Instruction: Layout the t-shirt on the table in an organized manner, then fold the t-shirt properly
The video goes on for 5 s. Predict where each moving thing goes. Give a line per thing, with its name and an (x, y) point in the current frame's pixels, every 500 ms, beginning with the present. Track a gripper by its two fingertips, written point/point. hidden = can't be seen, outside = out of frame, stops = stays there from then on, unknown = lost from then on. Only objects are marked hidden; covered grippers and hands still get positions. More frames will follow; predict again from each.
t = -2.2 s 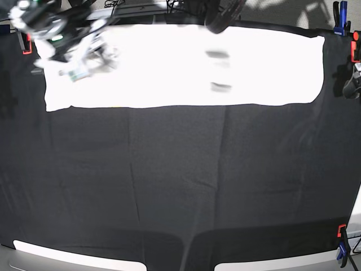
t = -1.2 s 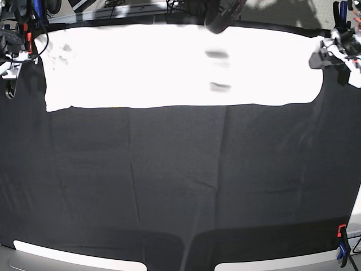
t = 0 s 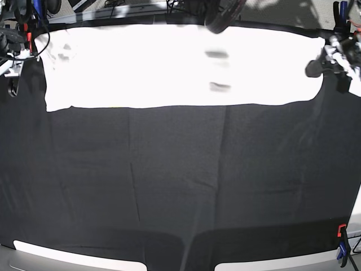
white t-shirt: (182, 66) (182, 66) (182, 66) (182, 66) (183, 66) (189, 70) (198, 77) (192, 75) (177, 73) stops
robot's left gripper: (311, 70)/(305, 69) (329, 74)/(317, 73) (329, 66)/(316, 64) (309, 58)/(300, 59) (302, 58)/(295, 60) (315, 78)/(314, 78) (338, 107)/(337, 107) (285, 94)/(284, 93) (234, 75)/(233, 74) (219, 84)/(212, 79) (204, 79)/(197, 71)

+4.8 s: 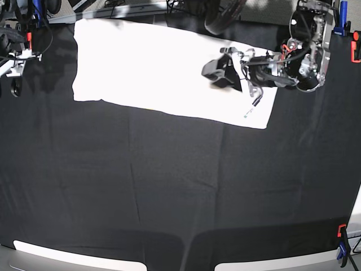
robot's left gripper: (212, 77)/(204, 70) (215, 90)/(207, 82) (206, 108)/(195, 102) (183, 112)/(172, 104) (176, 123)/(165, 114) (177, 121)/(166, 112) (177, 121)/(166, 111) (177, 121)/(166, 111) (177, 120)/(166, 111) (173, 92)/(163, 83) (166, 74)/(157, 65)
robot's right gripper: (13, 92)/outside (13, 92)/outside (13, 92)/outside (23, 82)/(9, 82) (40, 69)/(23, 68) (53, 74)/(33, 74) (69, 62)/(53, 58) (85, 70)/(71, 66) (119, 67)/(103, 68) (113, 64)/(98, 64) (108, 59)/(102, 59)

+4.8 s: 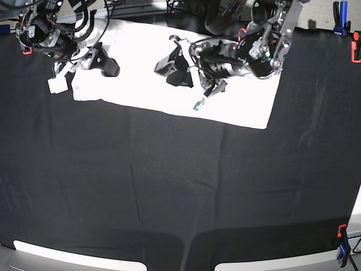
white t-shirt: (174, 72) (175, 75) (141, 94) (114, 110) (127, 110) (141, 111) (151, 112) (149, 113) (149, 113) (148, 113) (146, 120)
robot's left gripper: (166, 75)/(157, 65) (166, 75)/(157, 65) (166, 75)/(157, 65) (184, 80)/(174, 70) (186, 92)/(175, 82) (189, 88)/(178, 77) (189, 88)/(178, 77) (188, 88)/(177, 78) (187, 90)/(176, 80) stops
robot's right gripper: (113, 63)/(99, 63) (105, 73)/(104, 73) (67, 116)/(66, 116) (53, 126)/(52, 126) (76, 132)/(75, 132) (116, 123)/(115, 124) (147, 137)/(145, 137) (146, 140)/(145, 140) (134, 136)/(133, 137) (136, 140)/(134, 140) (122, 159)/(121, 159)

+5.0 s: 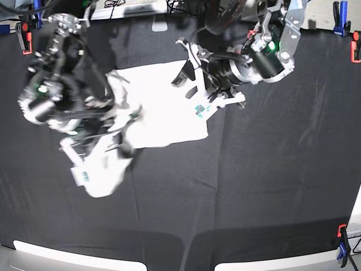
white t-shirt: (146, 120) (149, 123) (153, 119) (158, 114) (161, 110) (163, 108) (162, 108) (164, 115) (166, 124) (166, 128) (163, 124)
robot's left gripper: (186, 92)/(175, 82) (181, 92)/(170, 82) (181, 92)/(170, 82) (181, 92)/(170, 82) (212, 106)/(201, 96) (226, 112)/(213, 104) (158, 70)/(149, 57) (160, 59)/(153, 48) (173, 99)/(165, 90) (205, 119)/(197, 110) (215, 122)/(206, 114)
robot's right gripper: (122, 159)/(121, 159) (140, 159)/(139, 159) (152, 138)/(151, 138) (159, 127)/(158, 127) (187, 133)/(172, 139) (199, 153)/(185, 159) (167, 192)/(151, 198) (151, 167)/(139, 170) (145, 146)/(134, 149) (132, 141)/(121, 144) (128, 120)/(116, 124)

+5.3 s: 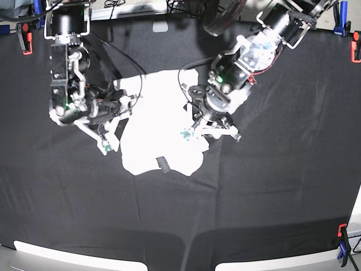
robot's left gripper: (215, 123)/(206, 114) (245, 130)/(238, 122) (227, 160)/(215, 154) (224, 179)/(211, 172) (223, 177)/(209, 170) (223, 175)/(210, 168) (222, 168)/(209, 160) (227, 172)/(215, 164) (245, 180)/(232, 173) (285, 195)/(271, 192) (328, 136)/(315, 133)
robot's right gripper: (126, 114)/(113, 119) (80, 152)/(66, 156) (119, 192)/(105, 198) (150, 181)/(136, 186) (159, 155)/(148, 163) (170, 172)/(159, 180) (173, 139)/(162, 147) (173, 146)/(161, 154) (158, 182)/(145, 188) (128, 187)/(115, 190) (89, 161)/(77, 163)

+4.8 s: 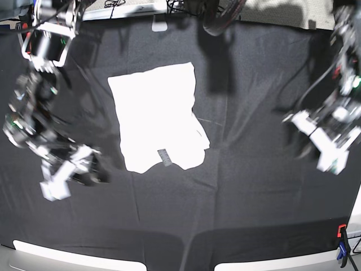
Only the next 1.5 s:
robot's left gripper: (315, 154)/(302, 151) (332, 74)/(320, 70) (325, 5)/outside outside
robot's right gripper: (101, 178)/(89, 180) (66, 99)/(54, 101) (61, 7)/(50, 9) outside

